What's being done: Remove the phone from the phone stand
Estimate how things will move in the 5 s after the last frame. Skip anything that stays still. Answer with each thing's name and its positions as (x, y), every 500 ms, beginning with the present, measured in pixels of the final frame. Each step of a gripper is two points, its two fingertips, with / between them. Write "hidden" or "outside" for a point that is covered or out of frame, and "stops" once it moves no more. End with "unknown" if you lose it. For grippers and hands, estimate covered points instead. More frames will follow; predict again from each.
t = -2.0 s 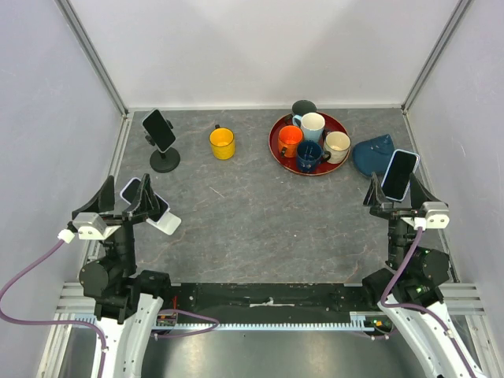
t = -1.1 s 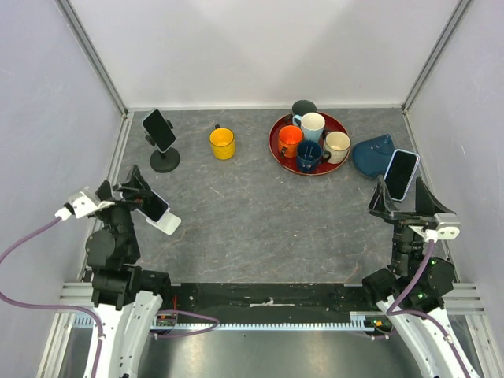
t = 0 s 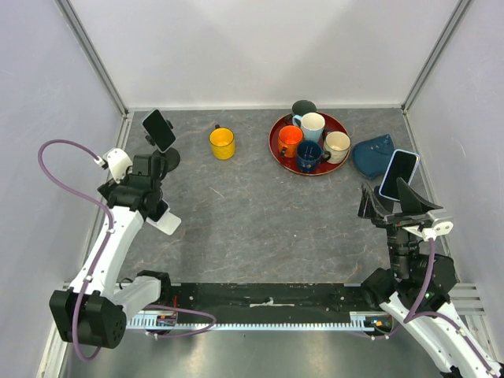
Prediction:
phone with lavender case: (144, 199) (144, 199) (144, 199) (144, 199) (143, 198) (141, 192) (166, 176) (206, 192) (210, 206) (213, 218) (213, 218)
robot's left gripper: (119, 203)/(141, 184) (121, 201)/(140, 180) (122, 202)/(140, 180) (125, 205)/(141, 184) (126, 203)/(140, 184) (121, 198)/(136, 178) (146, 173)/(165, 158) (200, 185)/(222, 182) (204, 205)/(225, 206) stops

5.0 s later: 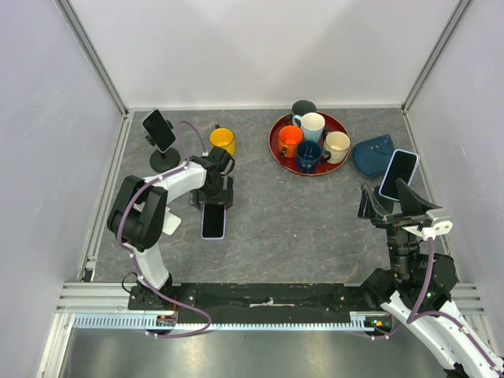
phone with light blue case: (399, 175) (399, 175) (399, 175) (399, 175) (399, 175) (399, 175) (399, 175) (399, 175) (400, 165) (385, 148) (337, 159)
robot's left gripper: (201, 208)/(225, 208) (202, 193)/(227, 190) (186, 176)/(212, 176) (179, 191)/(206, 192) stops
robot's right gripper: (363, 182)/(396, 177) (360, 182)/(393, 177) (307, 174)/(336, 161) (310, 153)/(342, 148) (385, 135)/(413, 149) (395, 149)/(421, 163) (394, 156)/(420, 170) (396, 157)/(420, 170) (398, 151)/(423, 163) (386, 138)/(413, 148) (333, 137)/(359, 141)

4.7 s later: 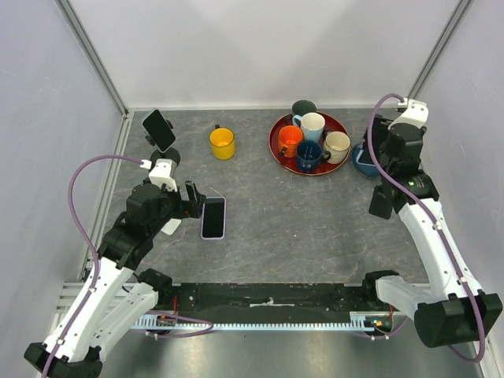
phone with light blue case: (375, 143) (311, 171) (253, 198) (243, 213) (243, 222) (244, 224) (242, 222) (240, 221) stops
robot's right gripper: (369, 132)/(397, 139) (291, 158)/(315, 158) (241, 191)/(263, 189) (231, 197)/(253, 196) (234, 210)/(255, 210) (236, 206)/(258, 209) (230, 203)/(251, 206) (229, 203)/(251, 206) (228, 204)/(250, 205) (229, 205)/(253, 206) (234, 198)/(259, 195)

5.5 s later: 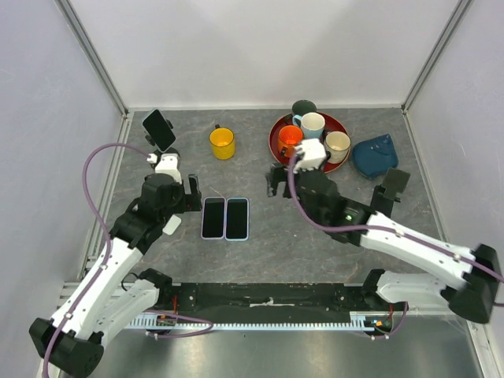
black phone with thin pale edge: (158, 130) hidden hidden hidden hidden hidden hidden (172, 128) (181, 128) (215, 141) (263, 164)
black phone stand with round base: (163, 149) (163, 149) (163, 149) (163, 149) (163, 149) (163, 149) (163, 149) (170, 149) (183, 148) (215, 159) (261, 182)
robot's left gripper: (172, 194)/(199, 194) (158, 171)/(186, 163) (145, 147)/(169, 133) (140, 125)/(162, 109) (140, 125)/(161, 110) (140, 126)/(160, 112) (141, 125)/(160, 113) (146, 123)/(167, 113) (163, 119)/(186, 112) (194, 117)/(219, 118) (255, 140)/(277, 152)
robot's right gripper: (268, 173)/(297, 167) (288, 192)/(315, 186) (285, 196)/(311, 191) (286, 197)/(311, 191) (285, 198)/(310, 192) (285, 197)/(310, 192) (285, 199)/(310, 193) (285, 199)/(310, 193) (284, 202)/(308, 195) (281, 198)/(306, 190) (290, 198)/(315, 190)

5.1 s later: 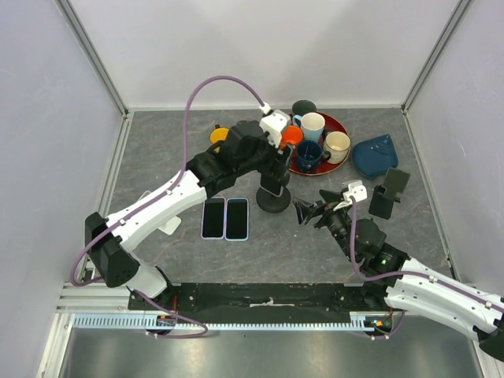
black phone with thin pale edge: (276, 171) (283, 186) (285, 192) (285, 191) (284, 191) (282, 189) (279, 188) (274, 186) (275, 187) hidden hidden
black phone stand with round base: (274, 189) (281, 199) (284, 202) (284, 202) (284, 202) (284, 202) (282, 202) (280, 202) (280, 203) (280, 206) (280, 207)
robot's left gripper: (269, 148)/(289, 163) (285, 165)/(302, 182) (284, 169)/(300, 188) (283, 169)/(300, 187) (282, 166)/(302, 186) (270, 163)/(294, 179) (264, 166)/(289, 179) (247, 164)/(275, 173) (243, 165)/(271, 173) (263, 175)/(292, 185) (261, 179)/(289, 186)
robot's right gripper: (294, 198)/(319, 190) (302, 203)/(327, 195) (302, 204)/(327, 197) (303, 204)/(329, 197) (303, 205)/(328, 197) (289, 216)/(313, 205) (274, 219)/(296, 206) (254, 217)/(274, 202) (250, 218)/(270, 202) (291, 209)/(316, 201) (308, 206)/(334, 205)

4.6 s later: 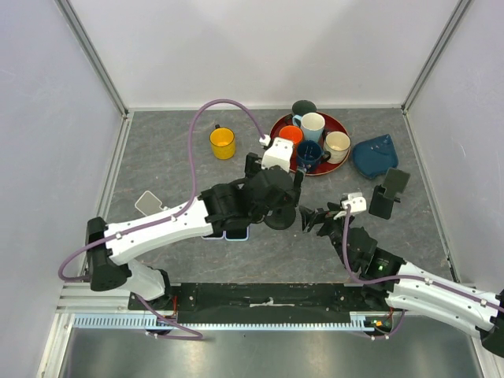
robot's left gripper: (265, 174)/(296, 183) (262, 181)/(289, 188) (263, 184)/(283, 190) (265, 187)/(280, 191) (272, 187)/(276, 188) (272, 185)/(275, 187) (267, 179)/(280, 187) (265, 183)/(279, 192) (269, 182)/(280, 190) stops
robot's right gripper: (301, 207)/(327, 203) (308, 207)/(334, 205) (306, 208)/(333, 206) (304, 208)/(331, 206) (303, 210)/(328, 207) (290, 217)/(314, 207) (276, 216)/(298, 202) (271, 209)/(291, 197) (271, 211)/(287, 201) (273, 214)/(288, 205) (271, 211)/(285, 201)

